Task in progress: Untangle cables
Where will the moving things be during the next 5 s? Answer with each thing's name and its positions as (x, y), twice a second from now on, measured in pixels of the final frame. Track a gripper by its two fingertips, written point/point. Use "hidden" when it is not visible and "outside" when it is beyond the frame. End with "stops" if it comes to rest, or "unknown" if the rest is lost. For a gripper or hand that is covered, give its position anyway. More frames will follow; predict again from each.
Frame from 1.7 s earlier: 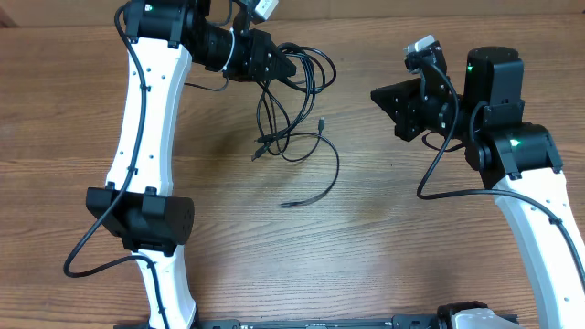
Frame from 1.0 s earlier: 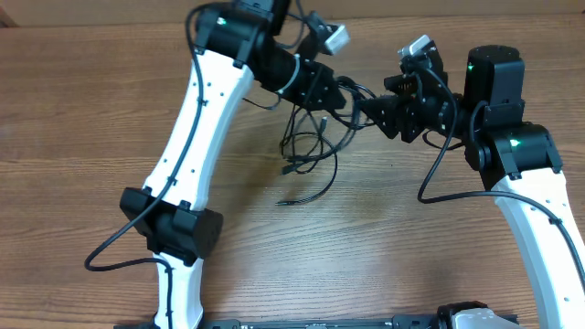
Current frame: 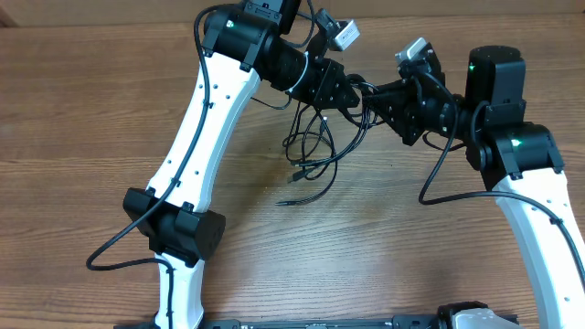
black USB-A cable: (345, 124) (347, 124) (350, 123) (343, 117) (334, 110) (307, 104) (314, 108) (339, 124) (355, 136) (362, 139) (364, 139)
thin black cable: (322, 144) (323, 144) (324, 144) (321, 141) (317, 137) (294, 131) (293, 131) (308, 139) (318, 146) (322, 148) (324, 149)
thin black cable: (320, 143) (321, 143) (322, 143) (319, 140) (315, 135) (292, 129) (291, 129) (306, 138) (317, 145) (321, 147) (322, 148)
robot's left gripper: (358, 101)/(358, 102) (362, 101)/(362, 101) (361, 100)/(361, 100) (349, 94)/(349, 94) (329, 87)/(329, 87) (282, 81)/(282, 81) (306, 90)/(306, 90) (342, 104)/(342, 104) (364, 119)/(364, 120) (365, 121)/(366, 121) (366, 125)/(366, 125)
robot's right gripper: (366, 100)/(372, 94) (365, 102)/(375, 91) (370, 96)/(370, 96) (368, 95)/(368, 95) (365, 95)/(365, 95) (365, 100)/(371, 95) (358, 109)/(376, 91) (359, 127)/(374, 103) (369, 114)/(369, 114) (372, 115)/(373, 114) (379, 110)/(379, 110)

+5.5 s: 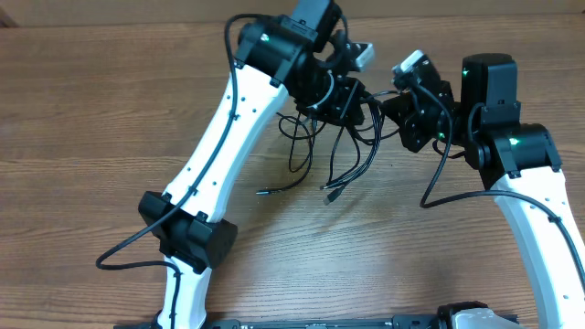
black USB-A cable: (364, 137) (332, 121) (350, 134) (370, 146) (377, 144) (371, 138) (366, 133) (362, 131) (384, 147) (384, 145) (386, 138)
thin black cable: (324, 148) (303, 140) (314, 147) (327, 152) (332, 150) (326, 145) (322, 141) (320, 140) (333, 149) (333, 148) (338, 146)
thin black cable: (322, 147) (302, 138) (312, 145) (325, 151) (330, 149) (324, 144) (320, 140) (318, 139) (331, 148) (331, 147) (336, 145)
robot's left gripper: (358, 119)/(358, 119) (322, 106)/(322, 106) (339, 121)/(340, 121) (366, 136)/(366, 136) (372, 132)/(373, 132) (366, 127)/(366, 127) (334, 114)/(334, 114) (350, 118)/(350, 118) (377, 132)/(377, 132) (380, 131)/(380, 131) (364, 124)/(364, 124)
robot's right gripper: (386, 105)/(386, 105) (413, 98)/(425, 93) (387, 128)/(409, 101) (386, 126)/(401, 104) (392, 117)/(392, 117) (393, 117)/(393, 117) (399, 111)/(399, 111) (387, 124)/(405, 102) (391, 120)/(400, 108) (395, 115)/(395, 115) (404, 109)/(404, 109)

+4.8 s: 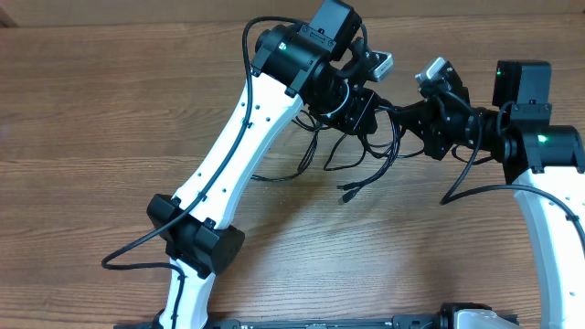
black USB-A cable: (384, 144) (388, 129) (407, 125) (404, 118) (391, 99) (315, 99) (239, 94) (266, 97) (297, 99) (323, 98) (338, 85)
thin black cable: (333, 147) (346, 145) (369, 157) (361, 143) (346, 114) (291, 105) (217, 110) (234, 111) (255, 111) (262, 108) (268, 103)
thin black cable: (331, 146) (344, 144) (367, 155) (359, 142) (345, 115) (288, 107) (216, 111) (233, 112) (253, 112) (260, 110) (267, 106)
robot's left gripper: (373, 129)/(373, 129) (367, 126)/(367, 126) (370, 128)/(370, 129) (340, 132)/(340, 132) (308, 117)/(309, 116) (239, 101)/(239, 101) (228, 100)/(229, 100) (259, 104)/(259, 104) (297, 107)/(297, 107) (306, 111)/(307, 112) (325, 68)/(325, 68)
robot's right gripper: (396, 114)/(396, 114) (423, 104)/(423, 104) (451, 112)/(451, 112) (459, 121)/(459, 121) (463, 122)/(463, 122) (504, 127)/(504, 127) (502, 123)/(508, 125) (447, 113)/(493, 119) (397, 133)/(428, 122) (367, 141)/(394, 118) (377, 139)/(405, 119)

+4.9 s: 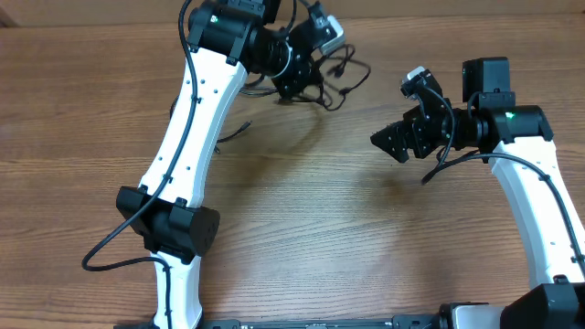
black USB-A cable: (337, 78) (341, 114) (346, 117) (346, 117) (346, 117) (346, 117) (346, 117) (346, 117) (348, 123) (368, 91) (382, 62)
thin black cable: (265, 101) (279, 113) (298, 132) (298, 132) (298, 132) (298, 132) (298, 132) (298, 132) (300, 132) (298, 129) (296, 118)
thin black cable: (263, 103) (280, 115) (303, 134) (303, 134) (303, 134) (303, 134) (303, 134) (303, 134) (305, 134) (303, 132) (301, 124)
robot's left gripper: (320, 79)/(320, 79) (323, 32)/(346, 73) (273, 61)/(308, 91) (238, 95)/(278, 107) (212, 92)/(254, 92) stops
robot's right gripper: (374, 139)/(402, 119) (382, 141)/(412, 121) (381, 144)/(414, 123) (383, 132)/(418, 115) (359, 122)/(391, 106) (346, 111)/(377, 95) (343, 107)/(372, 94) (347, 102)/(358, 98) (354, 110)/(354, 110) (379, 30)/(379, 30) outside

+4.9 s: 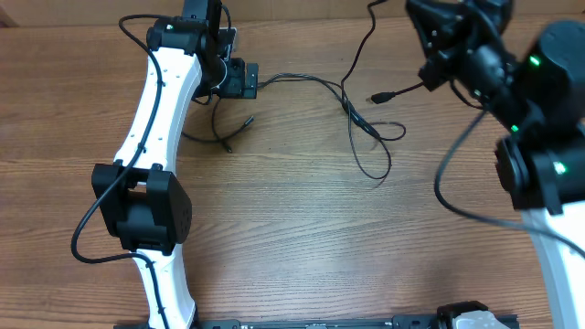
black USB-A cable: (382, 64) (384, 57) (400, 55) (419, 78) (463, 97) (530, 131) hidden (452, 60) (452, 74) (497, 93) (535, 114)
thin black cable: (296, 118) (294, 116) (296, 115) (299, 126) (301, 130) stops
robot's right gripper: (415, 3)/(415, 3) outside outside outside outside outside outside outside outside outside outside

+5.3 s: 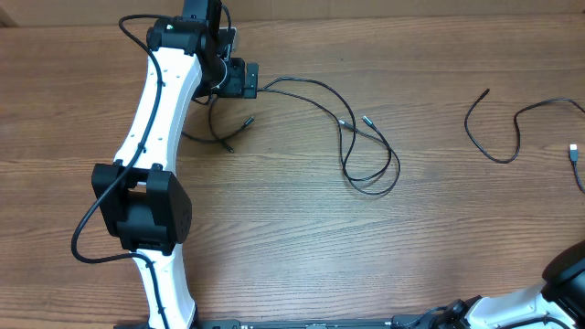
thin black cable: (304, 135) (304, 136) (303, 138) (303, 138) (303, 138) (303, 138) (303, 138) (303, 138) (303, 138) (304, 134) (305, 113)
robot's right gripper: outside (560, 74)/outside (391, 85)/(420, 80) (343, 129)/(380, 114) (353, 165)/(389, 150) (333, 154)/(367, 135) (316, 145)/(349, 127) (316, 150)/(343, 138) (326, 143)/(335, 140) (336, 143)/(336, 143) (351, 22)/(351, 22)

